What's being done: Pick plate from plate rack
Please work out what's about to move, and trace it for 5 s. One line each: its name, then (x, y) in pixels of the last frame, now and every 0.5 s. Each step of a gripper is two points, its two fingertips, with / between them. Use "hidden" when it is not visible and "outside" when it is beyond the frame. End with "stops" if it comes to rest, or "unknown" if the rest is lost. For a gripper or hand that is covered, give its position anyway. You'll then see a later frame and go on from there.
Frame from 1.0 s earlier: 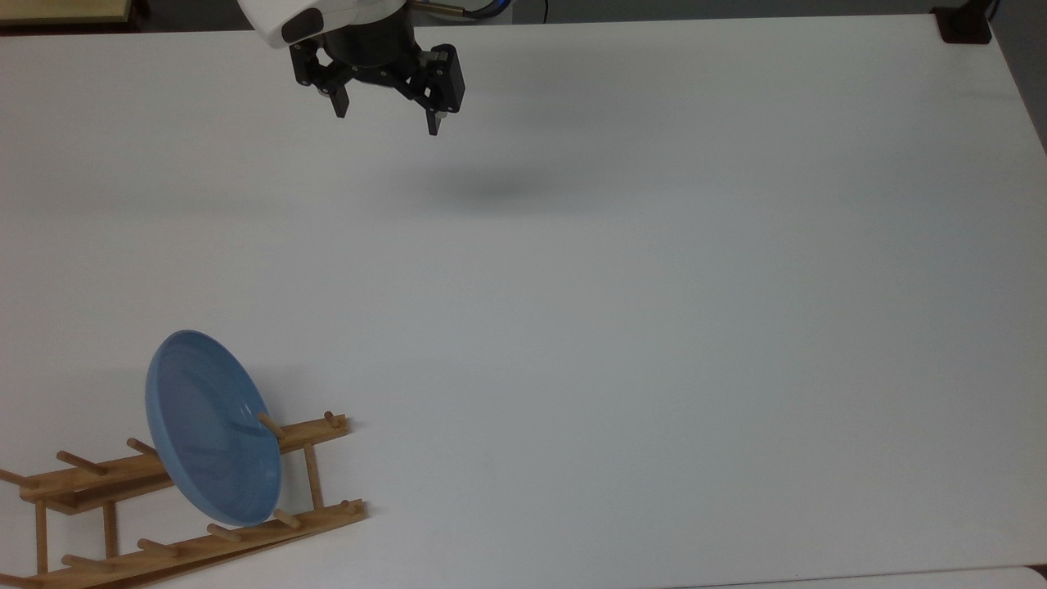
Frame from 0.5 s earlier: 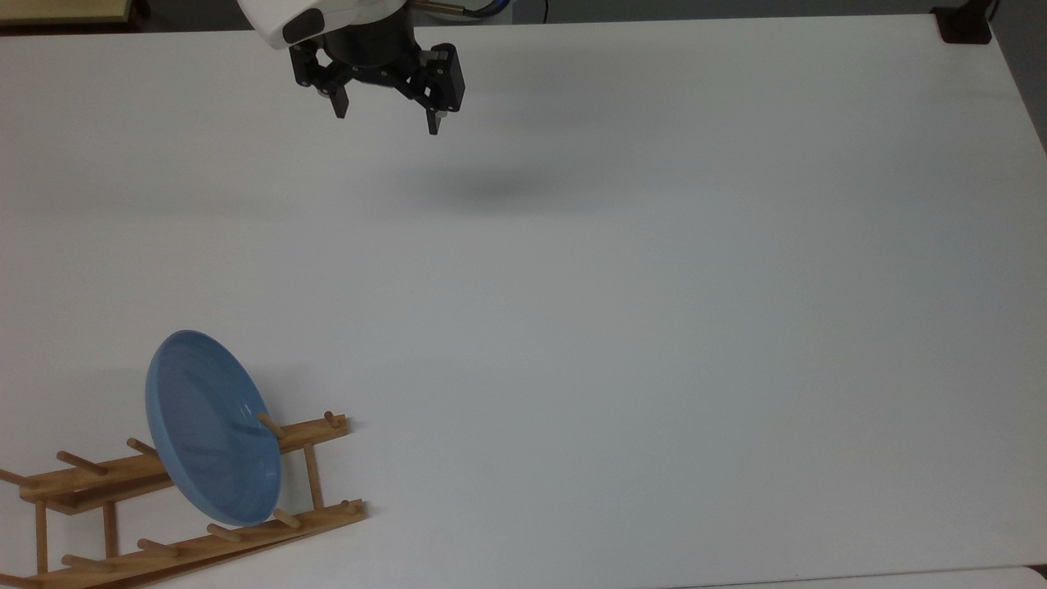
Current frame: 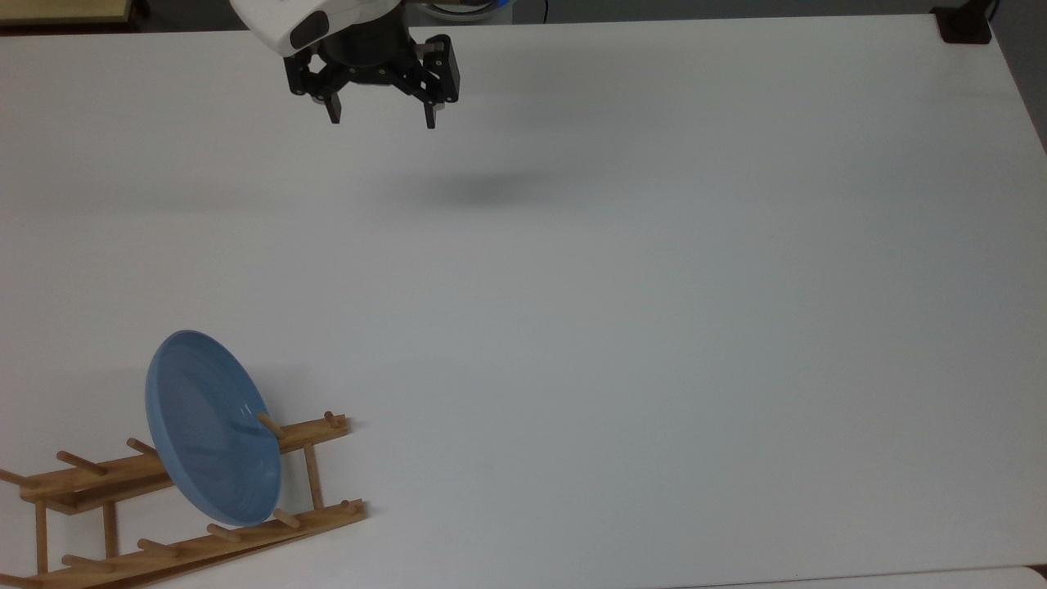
blue plate: (213, 429) (213, 429) (213, 429) (213, 429) (213, 429) (213, 429) (213, 431) (214, 437) (207, 431) (178, 421) (306, 395)
gripper: (342, 117)/(429, 122) (301, 123)/(394, 126) (233, 168)/(324, 180) (171, 273)/(255, 293) (122, 314)/(198, 335) (120, 337)/(191, 357) (145, 360)/(193, 374) (153, 367)/(166, 370) (138, 365)/(147, 367) (77, 348)/(86, 351) (176, 335)/(184, 338)

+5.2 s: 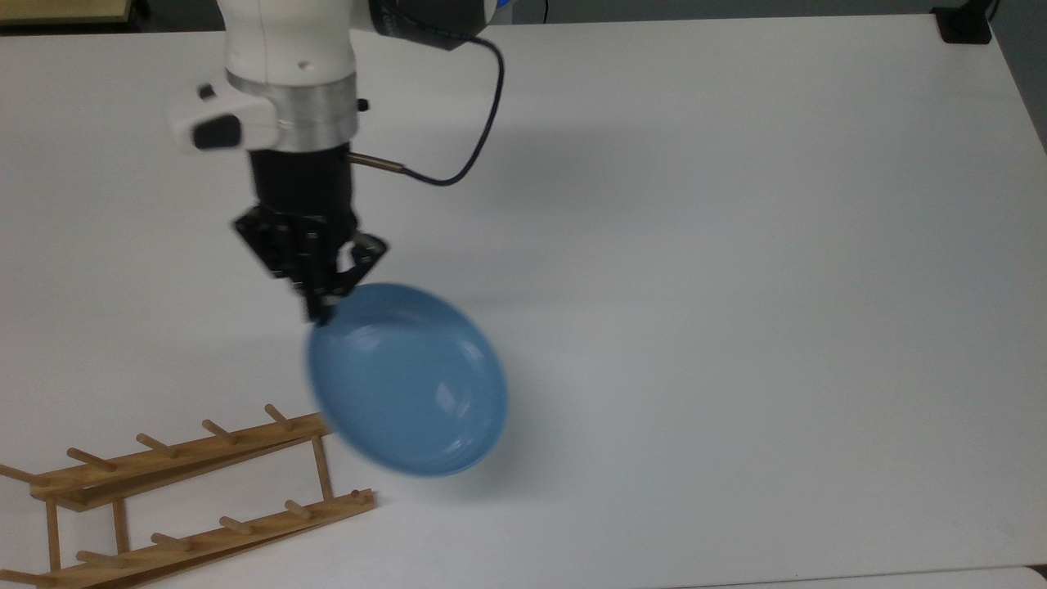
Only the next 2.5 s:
blue plate: (406, 380) (487, 228) (459, 195) (437, 204) stops
gripper: (307, 322)/(314, 324) (410, 214)/(415, 213) (383, 203)/(387, 202) (365, 220)/(369, 219) (336, 222)/(373, 213) (320, 132)/(402, 131)

